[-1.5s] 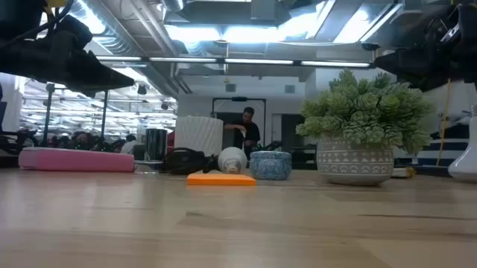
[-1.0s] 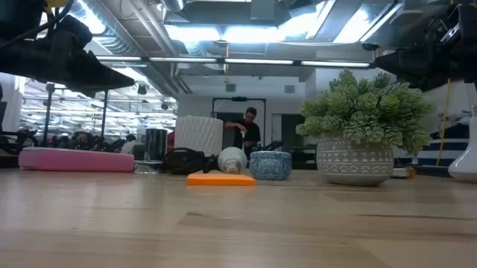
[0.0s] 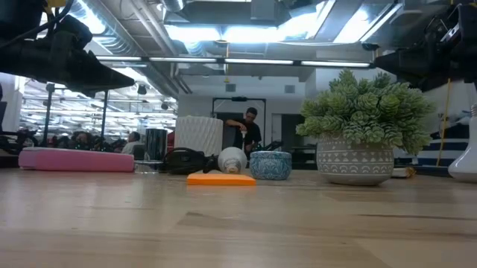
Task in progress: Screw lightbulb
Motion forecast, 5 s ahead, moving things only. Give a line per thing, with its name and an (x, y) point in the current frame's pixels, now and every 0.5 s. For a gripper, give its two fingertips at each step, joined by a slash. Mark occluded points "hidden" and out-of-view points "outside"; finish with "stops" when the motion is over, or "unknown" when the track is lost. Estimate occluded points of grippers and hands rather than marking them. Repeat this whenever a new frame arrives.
large white flood lightbulb: (475, 154) (475, 154) (475, 154) (475, 154) (475, 154) (475, 153) (476, 153) (476, 152) (471, 153) (455, 153) (445, 154)
robot's right gripper: (375, 66)/(375, 66) (378, 48)/(378, 48) (382, 31)/(377, 40) (382, 32)/(377, 41) (422, 53)/(417, 59) (445, 74)/(437, 77) outside/(475, 103) outside outside (469, 124)/(470, 119) (420, 126)/(423, 125)

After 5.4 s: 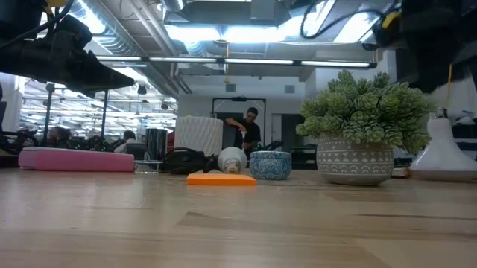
large white flood lightbulb: (443, 153) (443, 153) (443, 153) (442, 153) (441, 153) (435, 153) (408, 149) hidden (300, 88) (260, 65) (226, 47)
robot's right gripper: (429, 89)/(432, 90) (427, 80)/(430, 79) (444, 111)/(448, 107) (437, 111)/(441, 108) (438, 120)/(444, 117) (432, 125)/(437, 122) (410, 113)/(415, 113) (372, 101)/(377, 102) (324, 66)/(329, 69) (283, 32)/(287, 39) (252, 18)/(256, 26)

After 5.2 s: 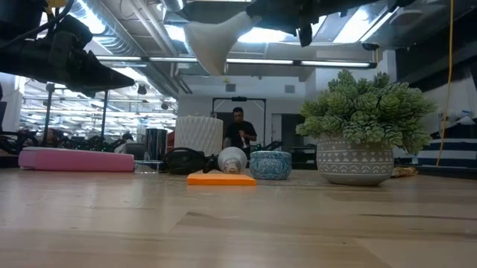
large white flood lightbulb: (215, 41) (207, 21) (204, 9) (203, 4) (178, 13) (155, 28) (165, 51) (179, 59) (188, 59) (185, 51) (182, 43)
robot's left gripper: (132, 84)/(132, 84) (128, 67)/(128, 67) (120, 38)/(114, 25) (144, 46)/(137, 22) (175, 31)/(171, 7) (182, 28)/(179, 5) (178, 68)/(180, 45) (172, 85)/(177, 66) (169, 81)/(172, 63) (181, 52)/(184, 34) (195, 59)/(197, 41)
robot's right gripper: (248, 11)/(251, 20) outside/(245, 2) outside outside outside/(203, 2) (186, 13)/(191, 12) (188, 30)/(192, 25) (202, 49)/(204, 41) (201, 49)/(201, 39) (199, 46)/(200, 36) (199, 39)/(200, 29)

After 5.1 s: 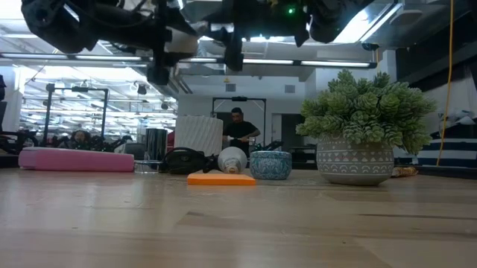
large white flood lightbulb: (182, 42) (189, 48) (190, 46) (181, 46) (179, 47) (183, 51) (185, 53) (184, 49) (180, 40) (176, 31) (179, 34)
robot's left gripper: (196, 50)/(197, 32) (198, 40)/(199, 21) (196, 45)/(197, 27) (195, 47)/(196, 29) (193, 49)/(195, 31) (195, 51)/(196, 33) (197, 53)/(198, 35) (197, 48)/(198, 34) (196, 45)/(198, 30) (194, 39)/(195, 26) (194, 39)/(195, 27)

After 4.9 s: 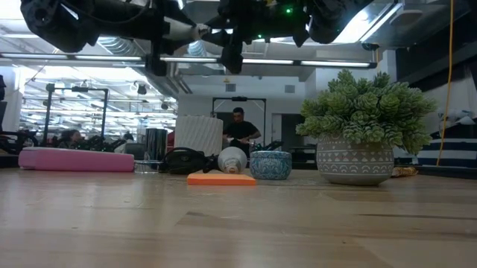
large white flood lightbulb: (176, 31) (191, 45) (191, 48) (190, 53) (189, 54) (188, 53) (185, 50) (181, 45) (175, 39) (169, 26) (163, 13)
robot's left gripper: (193, 39)/(195, 27) (195, 39)/(196, 26) (197, 35)/(198, 22) (189, 12)/outside (194, 23)/(198, 5) (195, 52)/(200, 27) (193, 53)/(197, 29) (192, 49)/(196, 26) (193, 49)/(197, 25) (194, 43)/(196, 28) (190, 31)/(193, 17)
robot's right gripper: (200, 33)/(202, 24) (198, 32)/(200, 22) (201, 36)/(203, 26) (202, 43)/(204, 33) (202, 43)/(204, 34) (200, 41)/(201, 31) (198, 39)/(200, 29) (193, 32)/(194, 22) (192, 32)/(194, 21) (192, 35)/(194, 23) (200, 38)/(202, 26)

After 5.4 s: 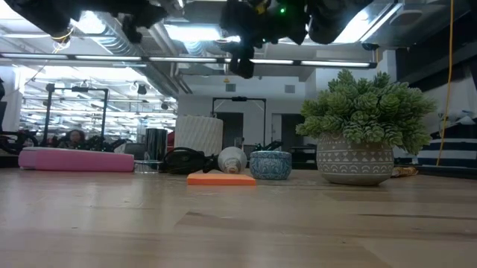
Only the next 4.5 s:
large white flood lightbulb: (158, 2) (148, 12) (145, 44) (155, 55) (161, 57) (162, 60) (158, 70) (155, 74) (148, 59) (130, 46)
robot's left gripper: (175, 8)/outside (160, 20)/(165, 12) (146, 74)/(150, 67) (157, 87)/(162, 80) (167, 86)/(171, 80) (167, 89)/(171, 84) (160, 93)/(166, 90) (156, 101)/(163, 96) (154, 77)/(160, 70) (133, 81)/(138, 75)
robot's right gripper: (223, 50)/(225, 39) (231, 73)/(238, 69) (199, 55)/(205, 60) (197, 59)/(202, 63) (193, 62)/(198, 67) (187, 52)/(191, 58) stops

